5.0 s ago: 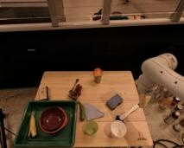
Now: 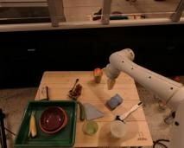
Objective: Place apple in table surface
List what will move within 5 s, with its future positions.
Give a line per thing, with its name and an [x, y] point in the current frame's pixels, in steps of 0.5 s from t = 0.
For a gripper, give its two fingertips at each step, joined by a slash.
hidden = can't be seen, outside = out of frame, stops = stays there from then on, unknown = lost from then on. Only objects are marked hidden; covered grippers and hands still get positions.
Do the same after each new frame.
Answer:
robot's right gripper: [109, 89]/[102, 73] [108, 88]/[101, 72] [107, 86]/[100, 71] [107, 85]/[100, 70] [107, 84]/[100, 69] [107, 82]/[98, 68] [105, 81]/[95, 68] [105, 81]/[95, 69] [102, 77]/[97, 72] [100, 75]/[99, 74] [99, 74]/[99, 73]

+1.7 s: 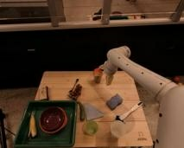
robot's right gripper: [107, 85]/[100, 70] [107, 83]/[99, 68] [106, 81]/[96, 68] [105, 81]/[95, 68] [104, 80]/[96, 70] [100, 76]/[98, 73] [99, 75]/[99, 74] [99, 73]/[99, 72] [100, 72]/[99, 71] [100, 71]/[99, 70] [101, 76]/[100, 75]

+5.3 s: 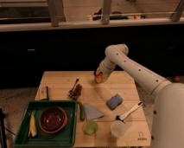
red-orange apple: [99, 78] [102, 82] [102, 85] [101, 86] [100, 88] [99, 91] [99, 93] [98, 94] [98, 94] [97, 94] [96, 93]
robot's right gripper: [100, 78]/[100, 78] [102, 82]/[101, 81] [101, 84]/[100, 83] [100, 85]/[99, 85] [99, 87]/[98, 86] [98, 90]/[97, 89] [98, 92]/[97, 91] [99, 94]/[94, 91] [100, 95]/[93, 91] [103, 97]/[90, 89] [102, 97]/[90, 90]

